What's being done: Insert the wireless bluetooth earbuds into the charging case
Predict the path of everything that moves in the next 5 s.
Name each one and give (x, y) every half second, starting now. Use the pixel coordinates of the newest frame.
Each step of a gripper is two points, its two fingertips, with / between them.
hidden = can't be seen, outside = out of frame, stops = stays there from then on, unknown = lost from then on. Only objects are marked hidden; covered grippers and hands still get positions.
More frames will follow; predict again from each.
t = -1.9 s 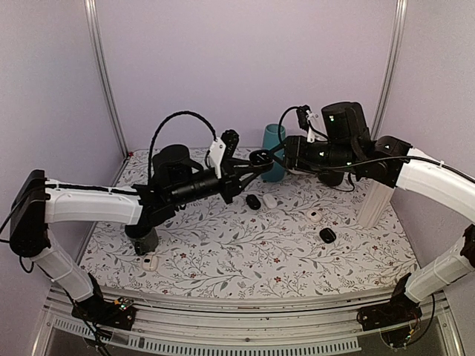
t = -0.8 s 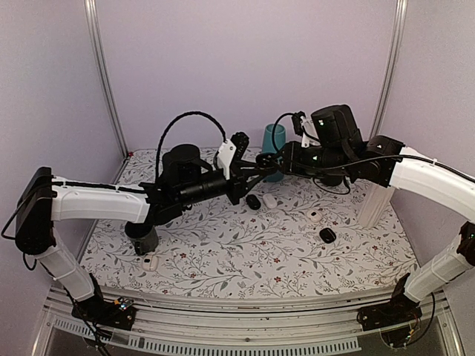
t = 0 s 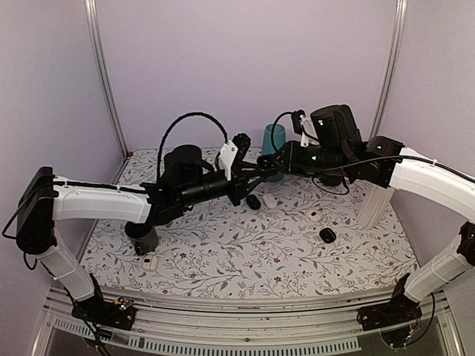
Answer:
black earbud charging case: (268, 164) (268, 165) (269, 166) (269, 168) (267, 177) (262, 189) (260, 195) stops
robot's left gripper: (263, 170)/(267, 174) (263, 170)/(267, 175) (263, 171)/(267, 175) (263, 171)/(267, 176) (263, 180)/(266, 184) (255, 192)/(255, 196) (253, 199)/(253, 203) stops
robot's right gripper: (270, 160)/(278, 161) (271, 160)/(278, 161) (273, 160)/(277, 161) (277, 159)/(280, 159) (278, 155)/(281, 154) (276, 181)/(279, 178) (273, 184)/(275, 180) (273, 194)/(274, 189) (272, 197)/(272, 191) stops

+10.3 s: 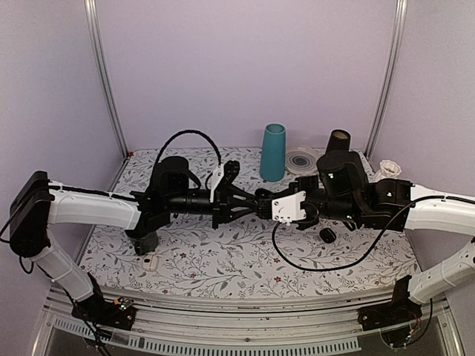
black earbud charging case: (264, 198) (259, 202) (256, 197) (257, 187) (256, 186) (253, 182) (250, 171) (253, 164) (260, 164) stops
robot's left gripper: (256, 200)/(257, 205) (254, 204)/(255, 209) (252, 206)/(253, 211) (247, 190)/(249, 194) (246, 188)/(248, 193) (243, 183)/(246, 187) (241, 174)/(242, 179) (244, 167)/(245, 171) (251, 168)/(251, 173) (252, 168)/(253, 172) (255, 172)/(257, 183)
robot's right gripper: (272, 203)/(272, 198) (267, 209)/(267, 205) (265, 212)/(265, 206) (265, 216)/(265, 206) (268, 209)/(269, 197) (281, 184)/(287, 172) (273, 189)/(278, 177) (268, 179)/(269, 168) (265, 176)/(265, 169) stops

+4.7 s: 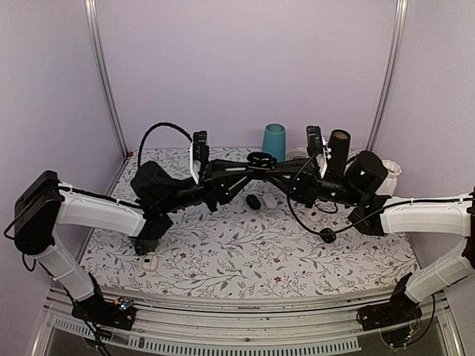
black earbud charging case: (261, 164) (260, 168) (258, 170) (258, 171) (257, 168) (257, 163) (259, 159) (260, 157) stops
robot's left gripper: (253, 167)/(254, 174) (256, 177)/(258, 187) (257, 177)/(258, 188) (257, 177)/(257, 183) (255, 174)/(256, 179) (253, 171)/(254, 175) (256, 163)/(258, 168) (258, 162)/(259, 167) (258, 163)/(259, 167) (258, 162)/(260, 166) (257, 159)/(259, 163)
robot's right gripper: (265, 174)/(265, 170) (265, 178)/(265, 173) (264, 179)/(264, 175) (264, 180)/(264, 176) (268, 181)/(271, 167) (280, 163)/(283, 157) (274, 159)/(276, 156) (273, 156)/(275, 152) (273, 153)/(275, 150) (271, 151)/(273, 149) (270, 157)/(274, 153)

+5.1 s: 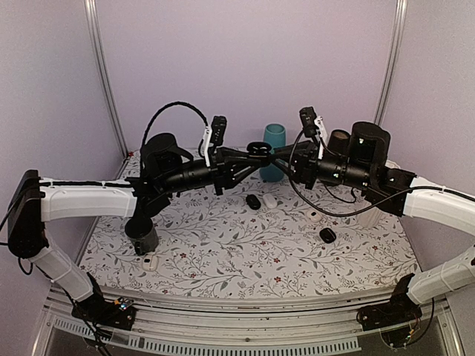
black earbud charging case: (259, 154) (258, 165) (258, 168) (242, 164) (227, 182) (213, 200) (212, 205) stops
robot's left gripper: (257, 159)/(259, 163) (255, 168)/(255, 174) (255, 169)/(255, 175) (240, 165)/(242, 167) (218, 196)/(222, 196) (212, 203)/(216, 202) (210, 208)/(214, 207) (204, 209)/(213, 207) (196, 204)/(216, 202) (191, 187)/(212, 186) (192, 167)/(213, 169)
robot's right gripper: (270, 158)/(275, 152) (271, 161)/(276, 149) (271, 173)/(267, 159) (272, 160)/(278, 148) (278, 162)/(291, 150) (278, 168)/(294, 155) (282, 167)/(298, 154) (284, 168)/(300, 155) (285, 170)/(301, 158) (285, 168)/(304, 159) (285, 164)/(306, 160)

